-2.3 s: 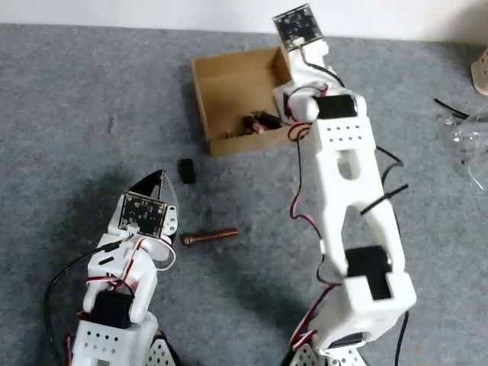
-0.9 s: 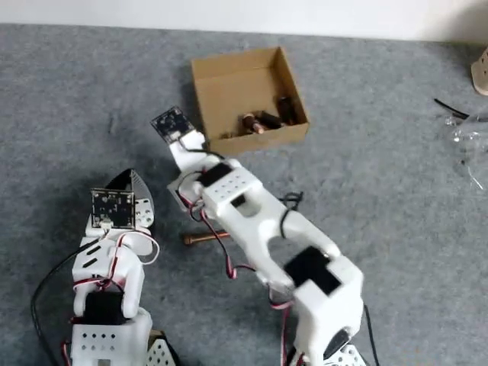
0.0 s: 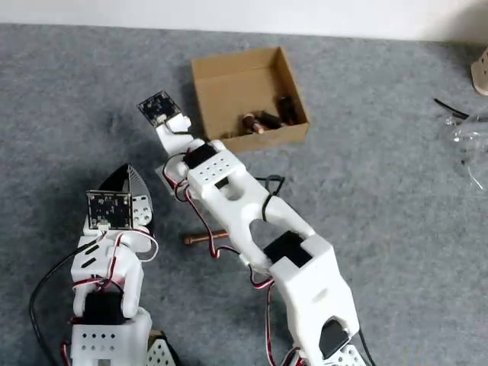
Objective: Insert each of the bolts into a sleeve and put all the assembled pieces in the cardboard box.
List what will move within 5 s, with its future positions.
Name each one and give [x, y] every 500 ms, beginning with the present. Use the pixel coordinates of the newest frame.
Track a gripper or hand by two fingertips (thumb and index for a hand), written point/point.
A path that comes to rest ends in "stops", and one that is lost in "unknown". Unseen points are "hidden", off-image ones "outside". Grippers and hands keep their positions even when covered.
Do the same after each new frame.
left gripper: [126, 164]/[129, 165] [126, 164]/[129, 165] [126, 164]/[129, 165] [126, 164]/[129, 164] [127, 163]/[130, 164] [129, 163]/[136, 163] [134, 170]/[144, 169] [140, 181]/[152, 178] [169, 201]/[186, 198] [192, 220]/[214, 217] [194, 236]/[219, 232]
right gripper: [193, 165]/[174, 177] [193, 166]/[174, 177] [194, 168]/[177, 176] [195, 168]/[180, 174] [197, 169]/[184, 176] [224, 173]/[211, 180] [261, 184]/[247, 190] [297, 201]/[281, 206] stops

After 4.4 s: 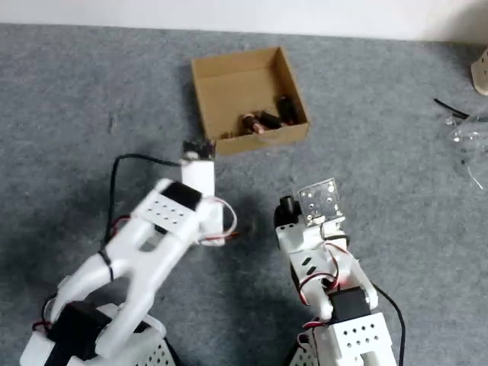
copper bolt: [210, 237] hidden hidden hidden [210, 236] hidden hidden hidden hidden hidden [171, 241]
left gripper: [192, 217]/[213, 214] [193, 233]/[218, 229] [195, 249]/[223, 244] [196, 265]/[227, 259] [201, 241]/[235, 238] [201, 242]/[237, 243] [200, 244]/[235, 247] [200, 244]/[232, 246] [196, 243]/[231, 246] [181, 242]/[218, 236] [166, 242]/[205, 221]

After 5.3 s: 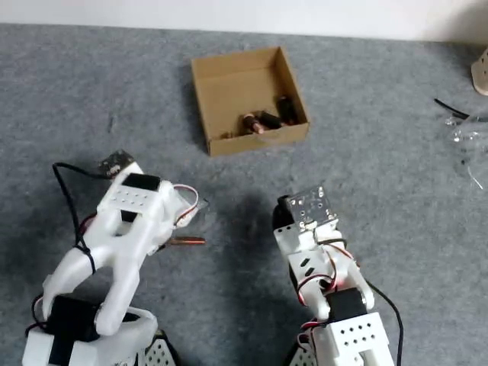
black sleeve: [285, 206] [285, 206] [285, 206] [285, 206] [285, 206] [285, 206] [285, 206] [285, 206] [281, 203] [276, 201] [245, 210]
copper bolt: [176, 241] [176, 241] [176, 242] [168, 258] [163, 233] [152, 193] [134, 184] [106, 221] [136, 198] [166, 174] [176, 169]
left gripper: [160, 247]/[206, 204] [156, 251]/[197, 207] [155, 255]/[189, 242] [157, 258]/[173, 256] [155, 226]/[166, 226] [145, 183]/[156, 182] [125, 173]/[137, 171] [94, 213]/[108, 211] [124, 191]/[137, 187] [155, 168]/[165, 162] [165, 164]/[174, 157]
right gripper: [293, 201]/[278, 206] [293, 201]/[278, 206] [293, 201]/[278, 206] [293, 201]/[278, 206] [293, 201]/[278, 206] [293, 201]/[278, 206] [293, 201]/[278, 206] [293, 201]/[278, 206] [288, 198]/[273, 204] [283, 196]/[268, 202] [251, 203]/[237, 212]

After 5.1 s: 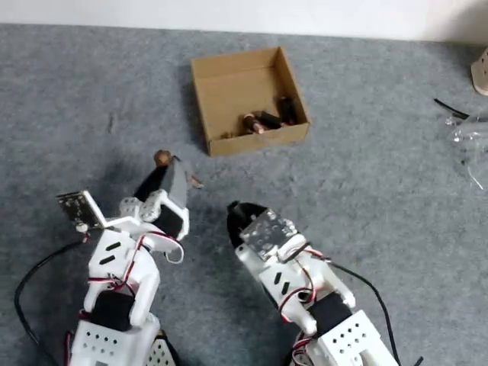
black sleeve: [238, 212] [236, 220] [236, 220] [236, 220] [238, 221] [240, 221] [242, 222] [246, 224] [247, 223] [250, 220] [262, 208]
copper bolt: [178, 169] [190, 185] [199, 188] [208, 192] [215, 200] [220, 203] [228, 208] [239, 216] [245, 221] [251, 220] [263, 209]
left gripper: [166, 164]/[175, 157] [178, 177]/[188, 171] [188, 181]/[198, 175] [197, 185]/[207, 179] [204, 193]/[215, 188] [209, 197]/[221, 192] [214, 199]/[230, 195] [221, 202]/[243, 200] [182, 187]/[201, 181] [157, 176]/[166, 172] [165, 179]/[168, 180]
right gripper: [243, 204]/[230, 214] [240, 212]/[227, 223] [241, 212]/[228, 223] [241, 213]/[228, 223] [243, 213]/[230, 224] [245, 213]/[232, 225] [247, 212]/[234, 225] [250, 210]/[236, 225] [251, 208]/[236, 222] [254, 205]/[238, 218] [266, 194]/[250, 205]

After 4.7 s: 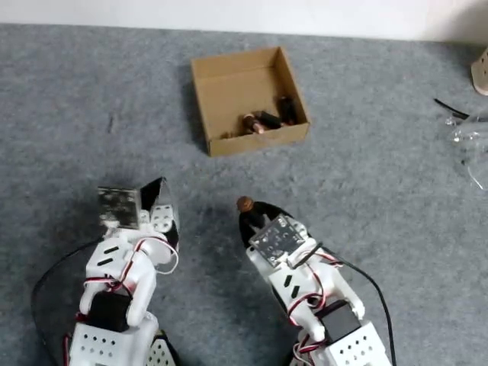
black sleeve: [253, 217] [268, 202] [269, 201] [276, 199] [273, 149] hidden hidden hidden [265, 111] stops
copper bolt: [254, 218] [269, 203] [270, 202] [277, 200] [274, 149] hidden hidden hidden [270, 114] stops
right gripper: [256, 203]/[241, 215] [273, 188]/[256, 198] [274, 188]/[257, 197] [281, 186]/[264, 195] [280, 142]/[264, 151] [296, 100]/[281, 106] [287, 103]/[272, 108] [286, 104]/[267, 109] [294, 97]/[272, 99] [301, 91]/[278, 92] [326, 67]/[289, 59]
human hand: outside outside outside outside outside outside [366, 362]/[382, 349] [364, 364]/[372, 354] outside outside outside

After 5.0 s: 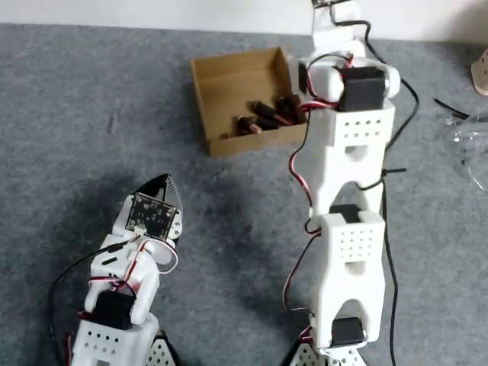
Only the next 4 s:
left gripper: [167, 174]/[170, 175] [167, 174]/[170, 175] [167, 174]/[170, 175] [167, 174]/[170, 175] [167, 174]/[170, 175] [167, 174]/[170, 175] [168, 174]/[171, 175] [162, 204]/[165, 205] [155, 242]/[158, 244]
right gripper: [326, 67]/[289, 59] [353, 75]/[309, 61] [328, 140]/[290, 136] [311, 179]/[288, 178] [300, 207]/[292, 208] [305, 230]/[300, 231] [306, 247]/[302, 248] stops

